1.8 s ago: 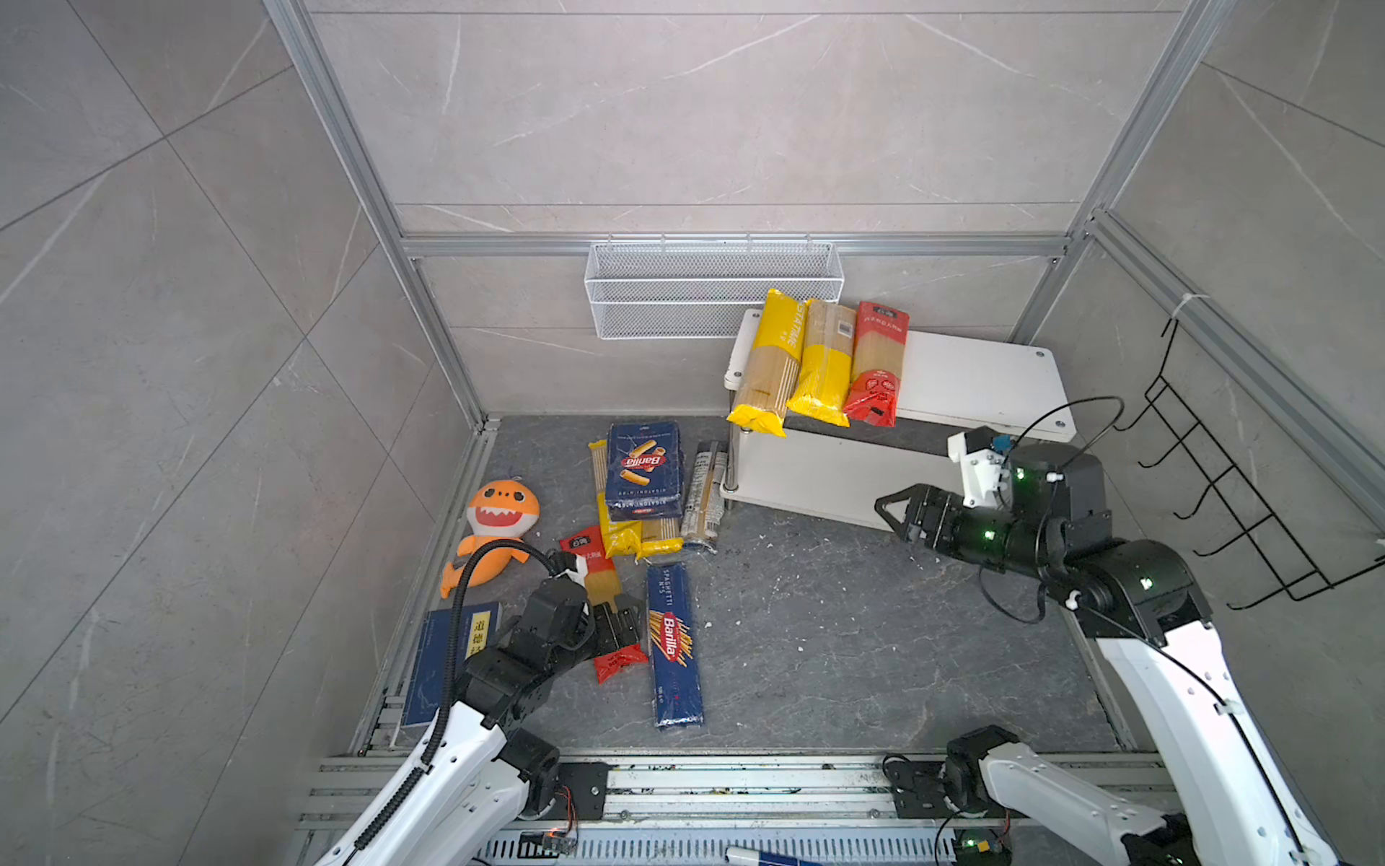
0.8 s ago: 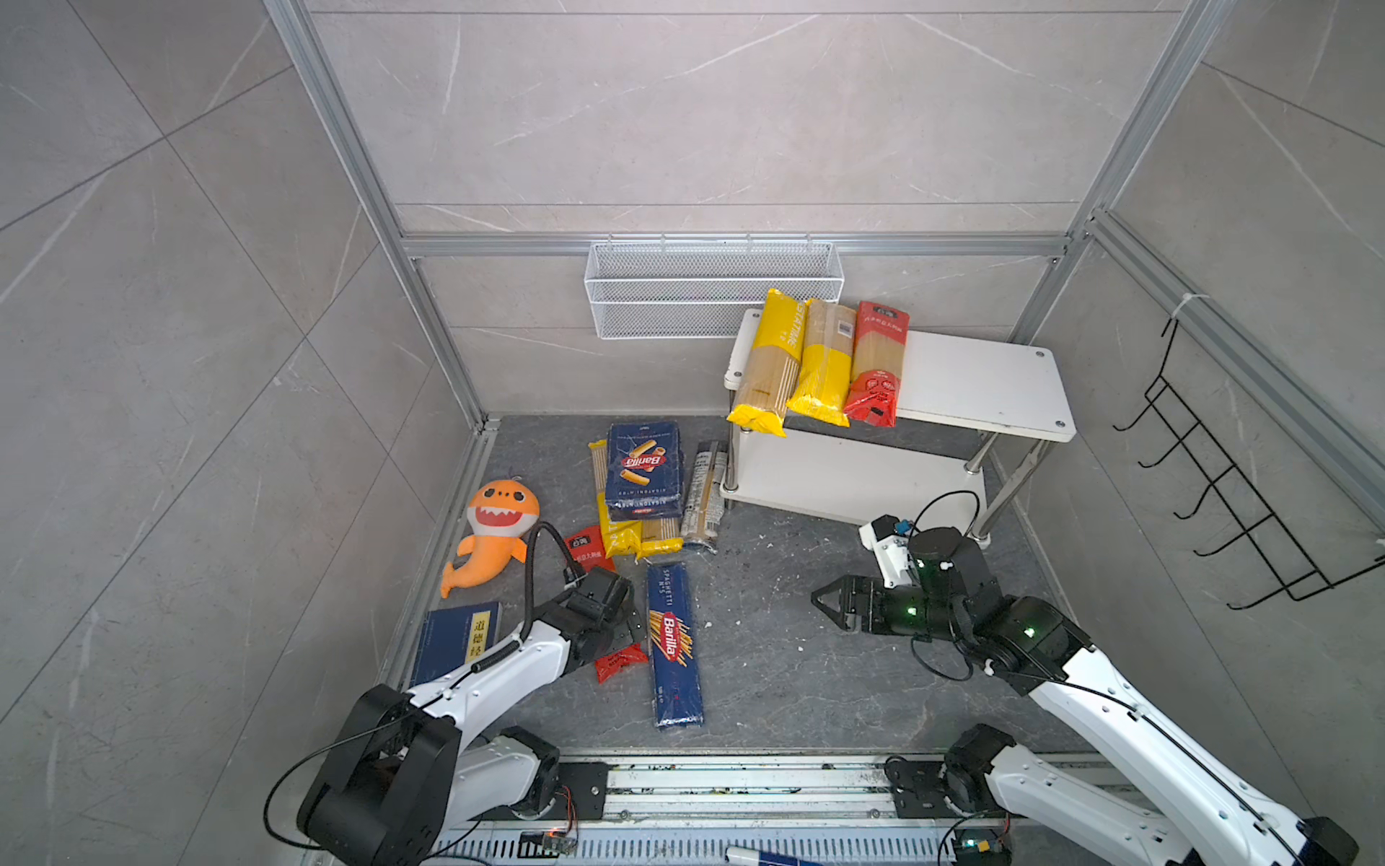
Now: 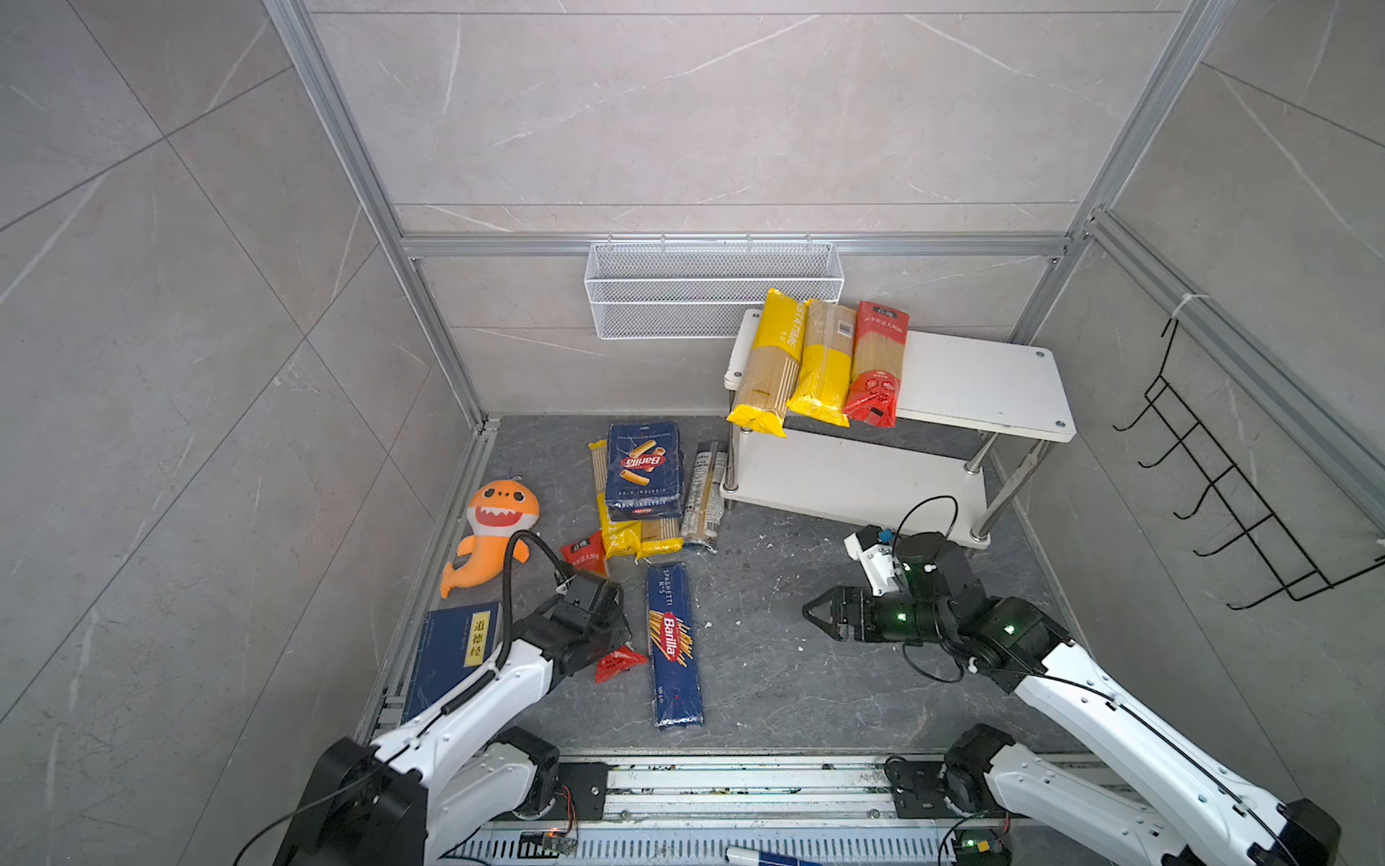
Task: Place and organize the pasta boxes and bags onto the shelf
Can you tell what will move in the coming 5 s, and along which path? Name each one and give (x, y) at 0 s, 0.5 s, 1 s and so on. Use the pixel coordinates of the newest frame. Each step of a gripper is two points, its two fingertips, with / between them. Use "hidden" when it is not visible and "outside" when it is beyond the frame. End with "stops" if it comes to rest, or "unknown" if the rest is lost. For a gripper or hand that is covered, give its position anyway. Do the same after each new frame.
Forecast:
red spaghetti bag: (602, 608) (606, 619) (657, 590) (716, 579) (754, 578) (771, 580) (774, 578) (786, 586) (832, 569) (887, 496) (933, 383)
left gripper: (625, 632)/(612, 619) (619, 645)/(610, 632) (664, 622)/(652, 613) (719, 611)/(706, 606) (754, 612)/(741, 607) (770, 616)/(757, 612) (776, 612)/(762, 611) (739, 608)/(723, 622) (698, 590)/(683, 618) (701, 544)/(687, 566) (684, 515)/(672, 535)
right gripper: (801, 611)/(824, 630) (773, 604)/(796, 621) (752, 597)/(776, 615) (741, 592)/(763, 610) (743, 586)/(762, 606) (750, 580)/(767, 602) (761, 582)/(774, 600) (771, 592)/(785, 604) (813, 577)/(828, 590) (862, 510)/(877, 525) (904, 401)/(919, 418)

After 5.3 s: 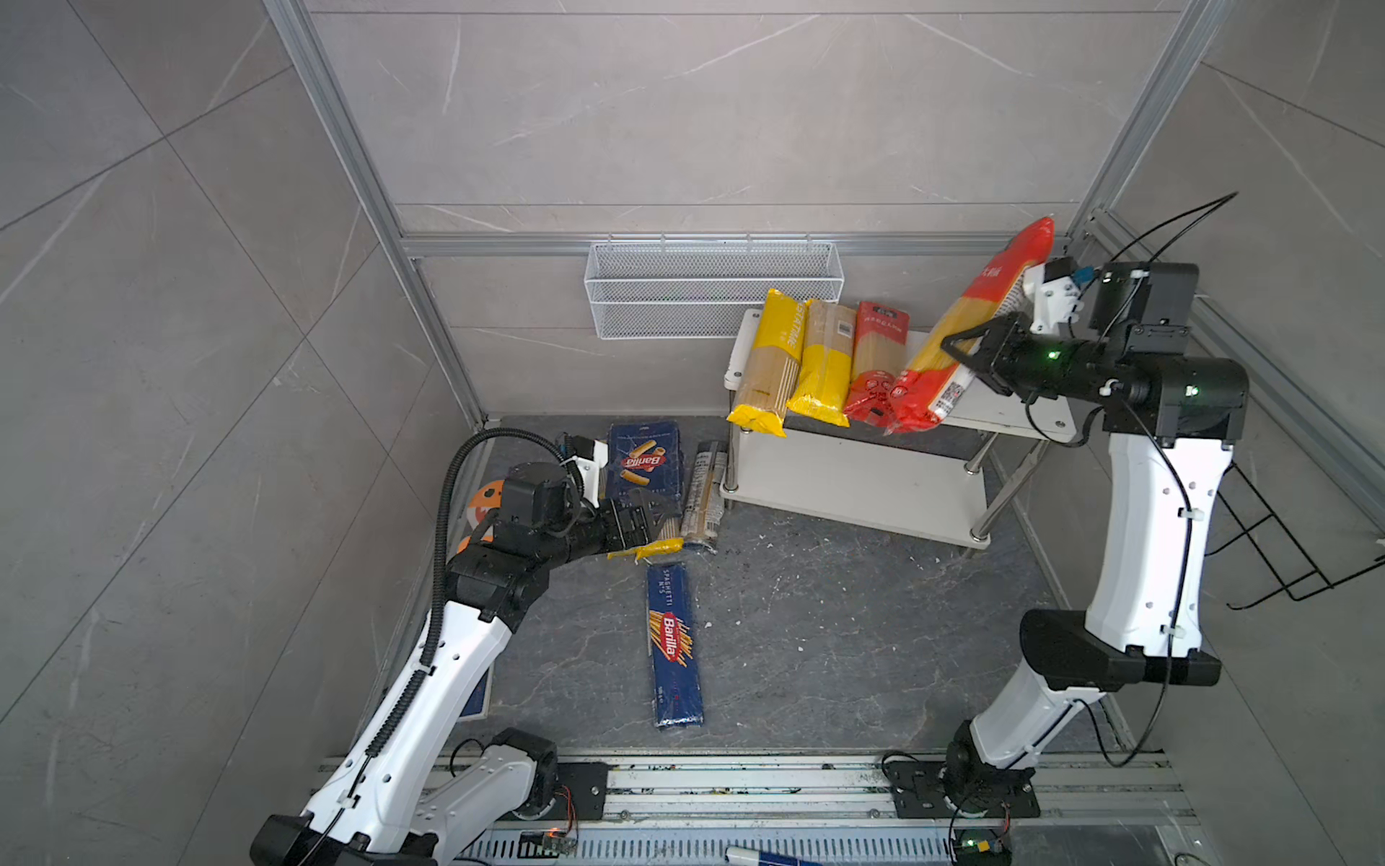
red spaghetti bag: (969, 331) (987, 325) (970, 353) (963, 370) (963, 375) (961, 373) (954, 368) stops
left gripper: (667, 513)/(656, 530) (656, 509)/(645, 526) (656, 507)/(645, 525) (657, 508)/(646, 525) (657, 514)/(646, 531) (657, 516)/(646, 534) (660, 513)/(649, 530) (662, 510)/(651, 527) (661, 520)/(648, 536) (652, 541)/(636, 529) (653, 560)/(637, 532)
right gripper: (941, 342)/(956, 357) (967, 329)/(980, 344) (952, 351)/(966, 364) (957, 354)/(980, 381) (970, 360)/(1001, 395) (966, 361)/(996, 392) (948, 351)/(975, 377) (951, 351)/(971, 375) (957, 392)/(971, 422) (930, 495)/(956, 536) (893, 539)/(924, 578)

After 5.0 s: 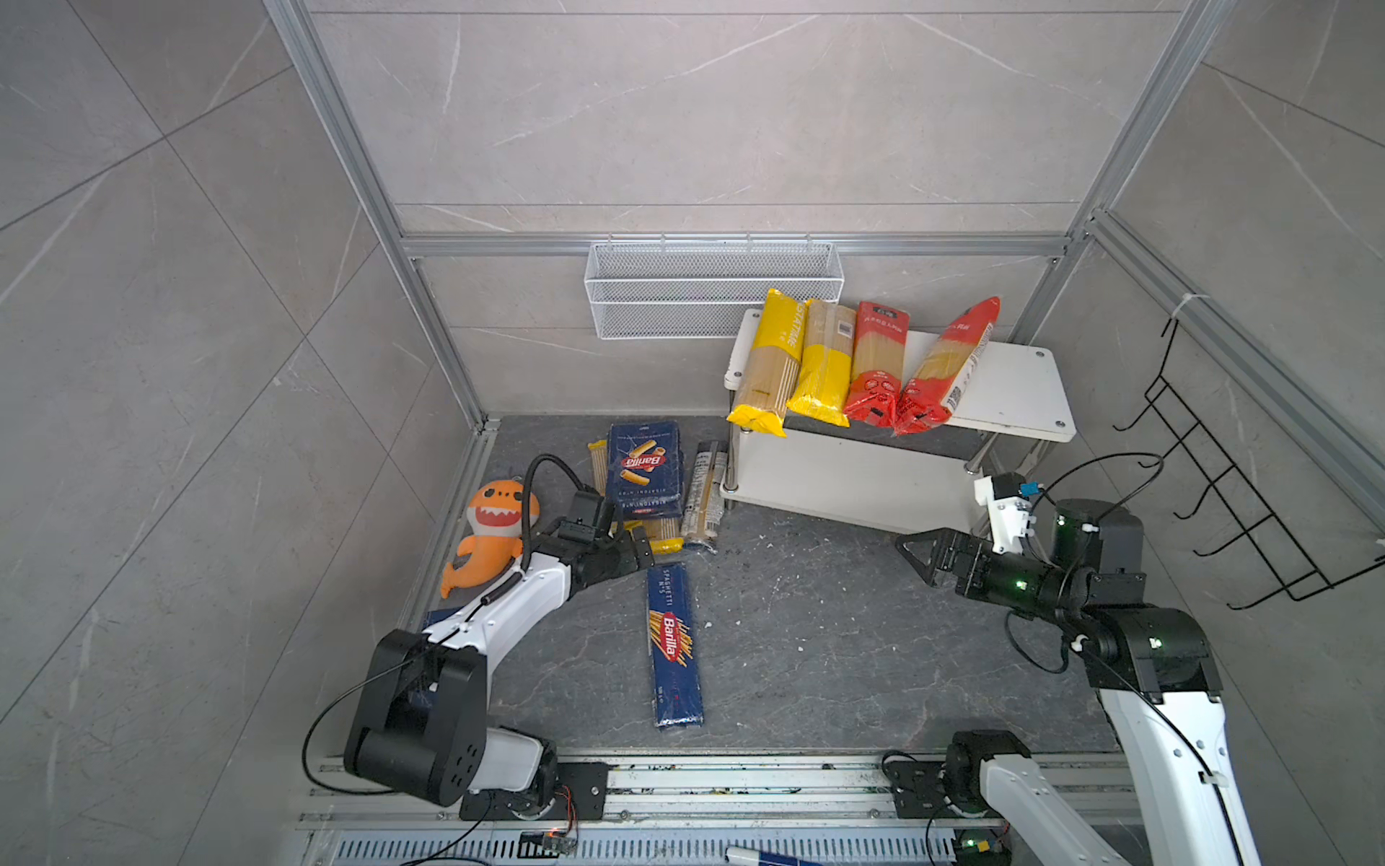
yellow spaghetti bag: (615, 498) (615, 498) (613, 498) (606, 512) (597, 541) (615, 546) (619, 559) (630, 559) (634, 555) (634, 558) (653, 576)
left gripper: (654, 561)/(638, 533) (645, 550)/(623, 520) (636, 538)/(620, 525) (623, 557)/(609, 548) (612, 595)/(599, 585) (621, 593)/(608, 589) (617, 613)/(604, 615) (623, 614)/(610, 617) (628, 607)/(615, 615) (631, 605)/(615, 622) (611, 599)/(581, 611)
right gripper: (894, 539)/(924, 578) (889, 533)/(920, 572) (889, 527)/(918, 566) (888, 526)/(918, 565) (876, 541)/(909, 578) (788, 598)/(822, 624) (690, 598)/(719, 621) (631, 580)/(657, 603) (609, 572)/(634, 591) (617, 572)/(634, 586) (640, 587)/(655, 597)

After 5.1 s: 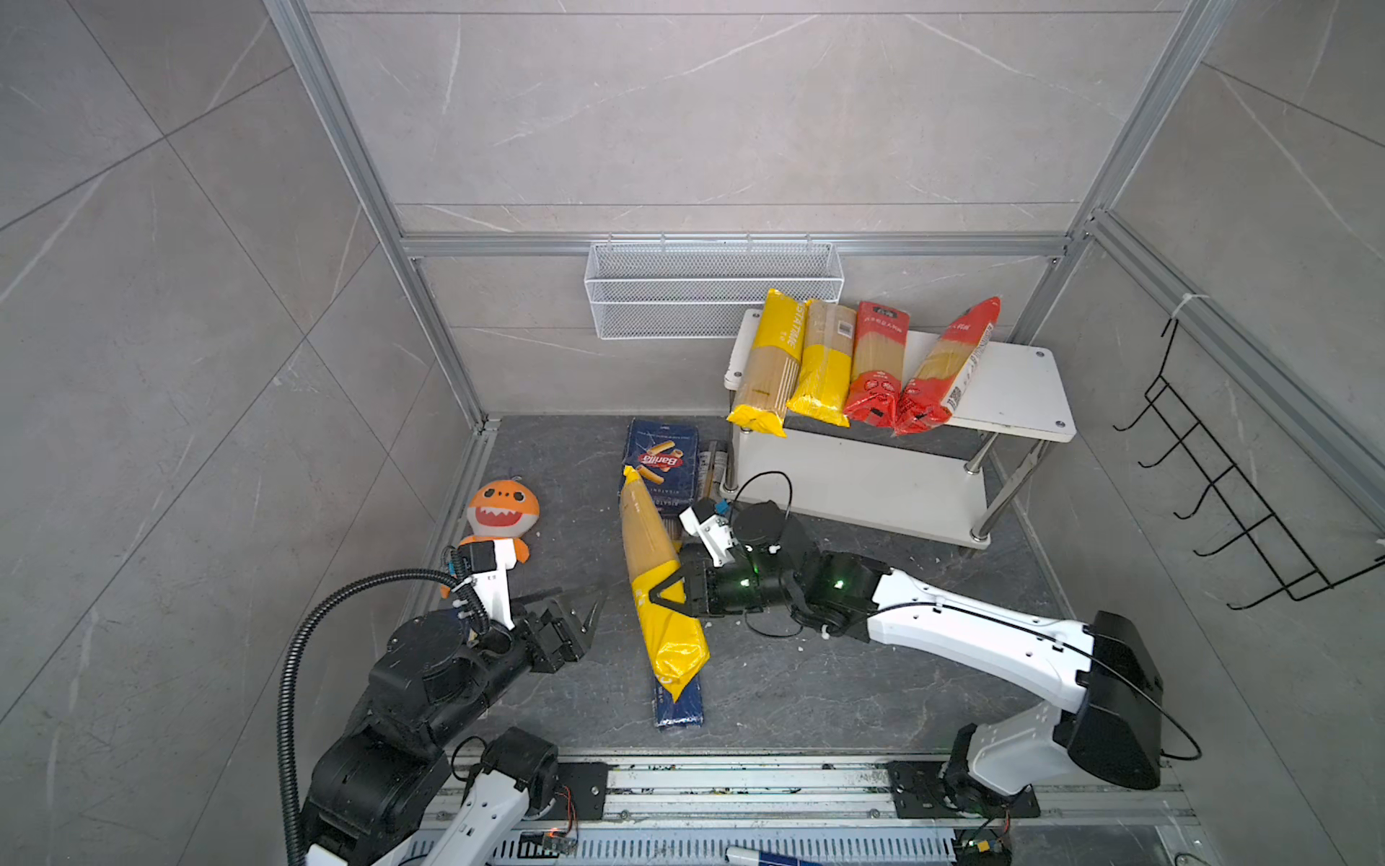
yellow spaghetti bag: (660, 582) (751, 515) (919, 413) (1029, 360) (1030, 364) (1025, 366) (1014, 370) stops
left gripper: (604, 598)/(569, 606) (627, 578)/(599, 589) (670, 547)/(654, 559) (694, 521)/(679, 534) (697, 519)/(682, 531) (697, 521)/(682, 532) (697, 522)/(682, 533) (695, 521)/(680, 533) (680, 544)/(660, 548) (658, 598)/(632, 585) (650, 624)/(627, 602)
right gripper: (647, 593)/(662, 602) (736, 539)/(753, 551) (895, 451)/(912, 469) (999, 393)/(1014, 412) (1009, 378)/(1024, 393) (1010, 372)/(1025, 385) (1012, 357)/(1036, 386) (1021, 347)/(1053, 389) (1005, 400)/(1039, 442) (945, 514)/(977, 555) (900, 570)/(935, 607)

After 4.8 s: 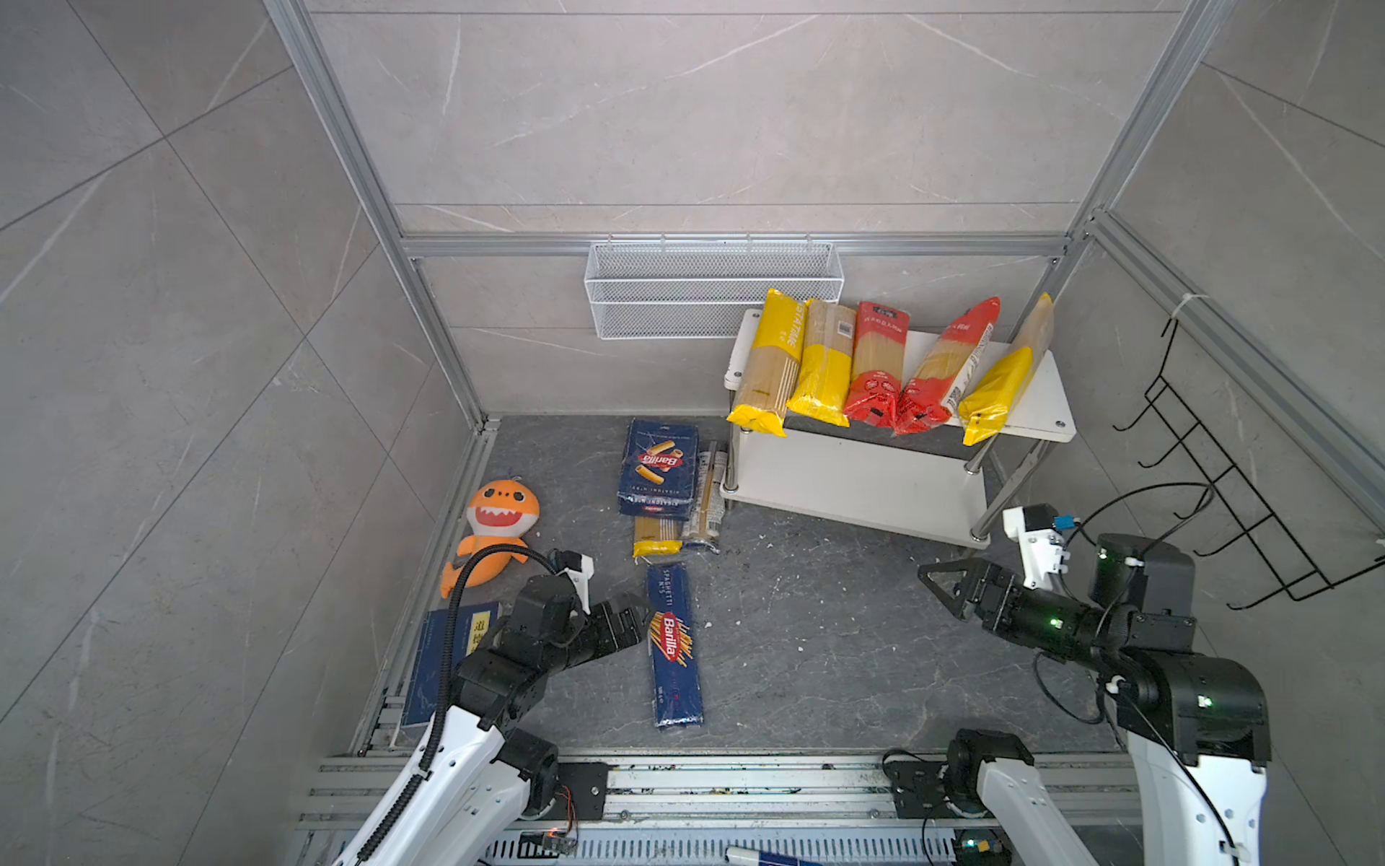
long blue Barilla spaghetti box: (673, 645) (673, 645) (673, 645) (673, 645) (673, 645) (673, 645) (686, 644) (703, 643) (759, 643) (796, 610) (807, 561)
left gripper: (651, 624)/(630, 604) (647, 624)/(623, 600) (643, 619)/(623, 593) (627, 619)/(611, 590) (606, 624)/(593, 591) (595, 633)/(582, 596) (593, 635)/(580, 599) (593, 637)/(580, 600) (594, 636)/(581, 599) (599, 630)/(586, 596) (613, 618)/(602, 583)
right gripper: (918, 572)/(952, 611) (874, 567)/(909, 602) (744, 600)/(760, 637) (669, 647)/(693, 673) (652, 680)/(692, 688) (653, 692)/(698, 691) (673, 692)/(711, 689) (697, 691)/(725, 686) (754, 689)/(782, 685) (788, 658)/(819, 654) (794, 605)/(824, 604)

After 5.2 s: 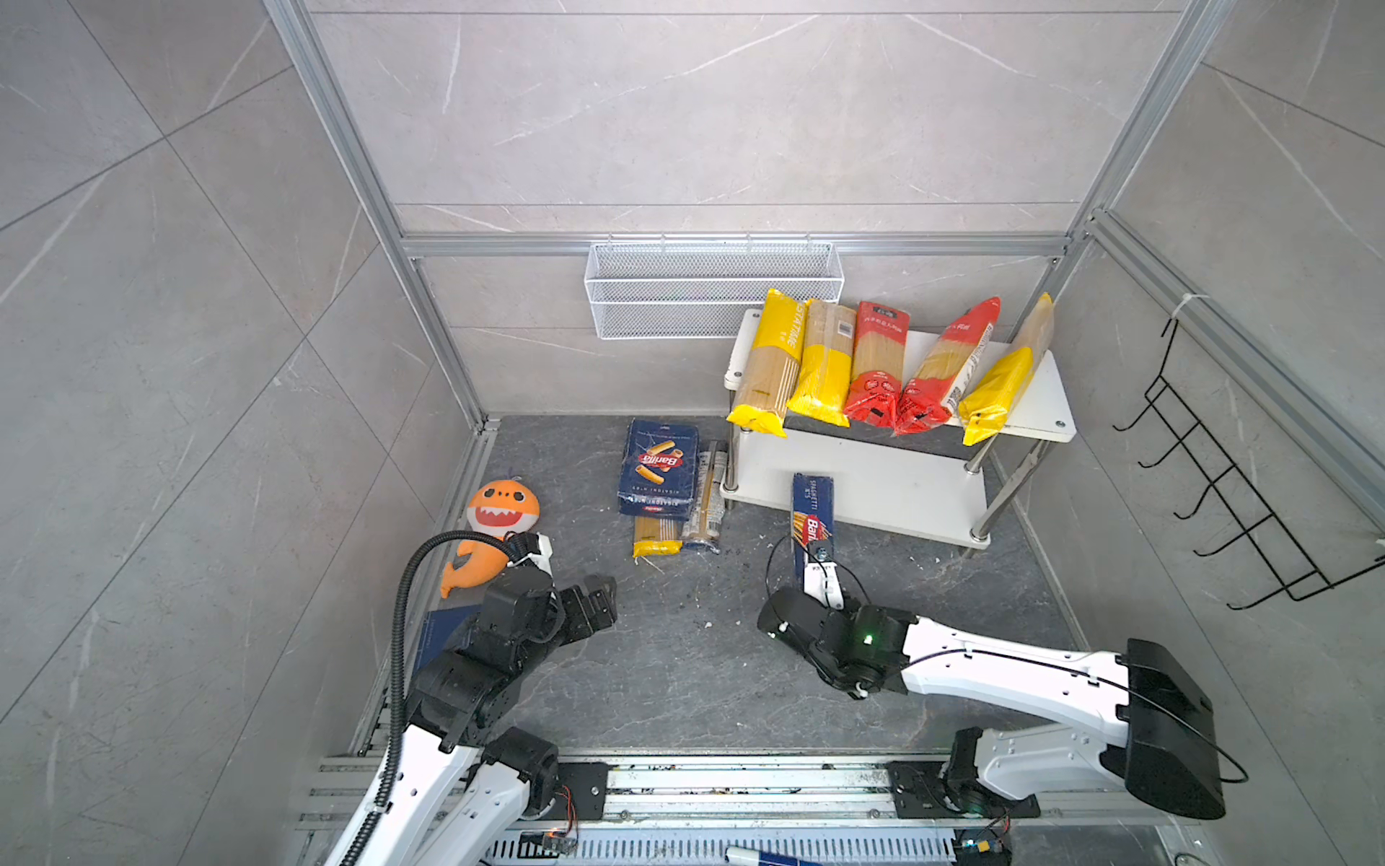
long blue Barilla spaghetti box: (811, 541) (788, 507) (777, 470) (775, 457) stops
left gripper: (619, 613)/(608, 578) (632, 595)/(619, 561) (630, 593)/(617, 559) (632, 590)/(620, 554) (633, 590)/(620, 553) (631, 594)/(618, 559) (633, 582)/(620, 550) (622, 525)/(604, 502) (619, 498)/(600, 471) (641, 492)/(623, 464) (649, 494)/(632, 465)
right gripper: (796, 585)/(827, 585) (773, 539)/(801, 539) (760, 500)/(786, 500) (755, 481)/(787, 484) (749, 481)/(790, 484) (744, 517)/(779, 524) (721, 597)/(738, 634) (731, 614)/(749, 656) (739, 611)/(756, 654) stops

